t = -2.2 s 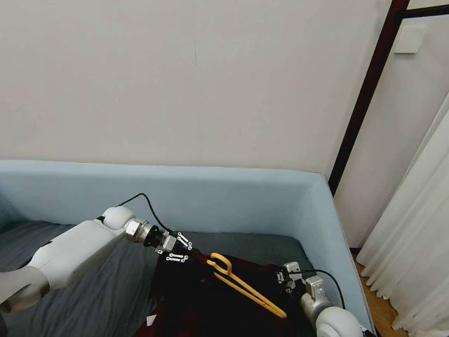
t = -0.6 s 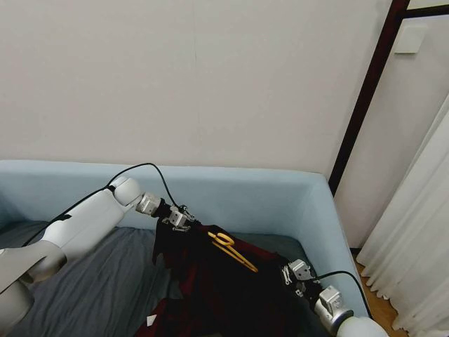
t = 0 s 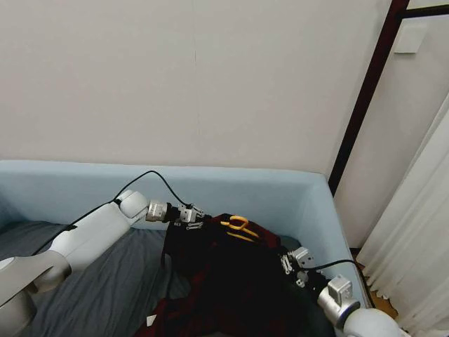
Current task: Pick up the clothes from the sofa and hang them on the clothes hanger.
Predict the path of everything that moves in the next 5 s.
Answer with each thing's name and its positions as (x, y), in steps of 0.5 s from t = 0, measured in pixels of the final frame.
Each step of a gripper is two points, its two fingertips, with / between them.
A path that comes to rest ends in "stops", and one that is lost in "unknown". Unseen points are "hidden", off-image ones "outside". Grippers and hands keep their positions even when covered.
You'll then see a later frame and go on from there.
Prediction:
dark red shirt: (230, 279) (245, 261) (256, 232) (266, 207) (275, 201) (276, 199) (264, 201) (252, 203) (260, 211) (274, 221) (283, 228)
yellow clothes hanger: (236, 232) (250, 195) (265, 164) (279, 137) (288, 129) (288, 127) (274, 136) (260, 146) (265, 154) (275, 163) (282, 171)
robot's left gripper: (216, 220)/(216, 222) (227, 197)/(227, 199) (235, 150)/(235, 152) (250, 132)/(250, 135) (261, 120)/(261, 122) (258, 126)/(259, 128) (240, 114)/(240, 117) (225, 138)/(225, 141) (247, 154)/(246, 157) (249, 163)/(249, 166) (251, 164)/(251, 167)
robot's right gripper: (275, 244)/(275, 244) (284, 214)/(283, 214) (295, 183)/(295, 183) (295, 192)/(295, 192) (292, 192)/(292, 192) (296, 194)/(292, 199) (294, 199)/(279, 220) (338, 140)/(312, 166) (337, 157)/(318, 184) (330, 170)/(316, 191) (323, 179)/(319, 185)

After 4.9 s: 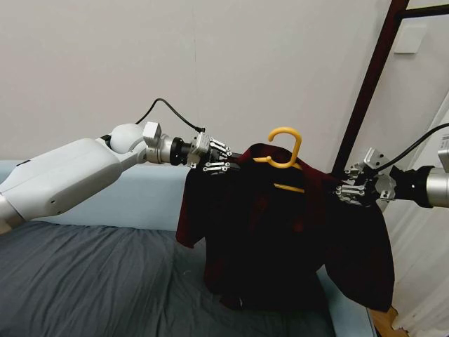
dark red shirt: (284, 228) (285, 228) (295, 225) (306, 218) (303, 209) (304, 213) (303, 215) (302, 217) (306, 214) (307, 209) (314, 200)
yellow clothes hanger: (283, 170) (282, 169) (290, 157) (297, 149) (300, 140) (296, 143) (294, 144) (292, 147) (298, 145) (302, 138) (319, 130)
robot's left gripper: (252, 163)/(251, 166) (248, 169)/(248, 172) (247, 147)/(247, 168) (228, 143)/(236, 177) (221, 135)/(245, 154) (234, 143)/(257, 161) (244, 149)/(257, 158) (253, 157)/(253, 157) (267, 153)/(267, 153) (243, 145)/(252, 150) (195, 159)/(221, 165)
robot's right gripper: (324, 177)/(318, 187) (318, 185)/(317, 188) (325, 177)/(324, 179) (334, 163)/(332, 165) (332, 156)/(330, 157) (327, 159)/(325, 160) (325, 161)/(323, 161) (323, 162)/(321, 163) (329, 159)/(327, 160) (332, 152)/(330, 153) (342, 150)/(339, 150)

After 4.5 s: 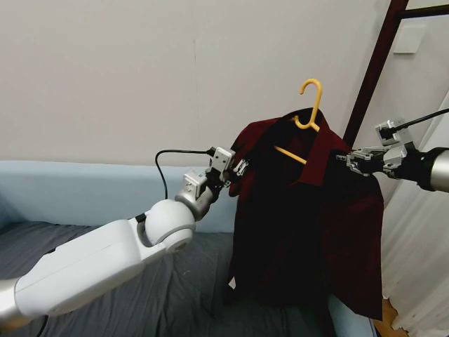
dark red shirt: (307, 209) (314, 200) (321, 191) (329, 174) (337, 145) (353, 127) (382, 140) (394, 154) (389, 130) (380, 130) (370, 130)
yellow clothes hanger: (302, 138) (319, 130) (335, 122) (348, 104) (353, 70) (377, 44) (428, 39) (435, 60) (418, 46) (410, 45) (403, 44)
robot's left gripper: (243, 145)/(252, 150) (195, 159)/(221, 165) (159, 210)/(189, 214) (147, 243)/(179, 246) (148, 249)/(181, 250) (149, 251)/(181, 251) (150, 248)/(182, 248) (153, 249)/(185, 250) (147, 250)/(179, 249) (141, 251)/(173, 250) (144, 251)/(176, 251)
robot's right gripper: (332, 152)/(330, 153) (342, 150)/(339, 150) (355, 141)/(352, 141) (379, 114)/(376, 114) (379, 68)/(376, 68) (398, 37)/(395, 37) outside outside (433, 40)/(429, 40) (433, 40)/(430, 40) (419, 44)/(415, 44)

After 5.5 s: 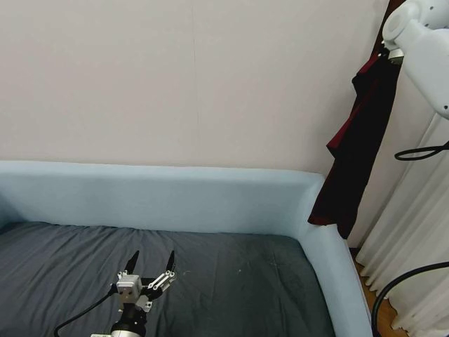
yellow clothes hanger: (395, 42) (390, 42) (388, 52) (392, 55) stops
robot's left gripper: (138, 253)/(171, 252) (140, 254)/(172, 253) (141, 256)/(173, 255) (140, 260)/(172, 259) (128, 257)/(161, 256) (125, 264)/(159, 262) stops
robot's right gripper: (397, 52)/(394, 52) (398, 45)/(380, 48) (385, 10)/(345, 17) (327, 125)/(298, 126) (387, 220)/(350, 219) (375, 262)/(336, 262) stops

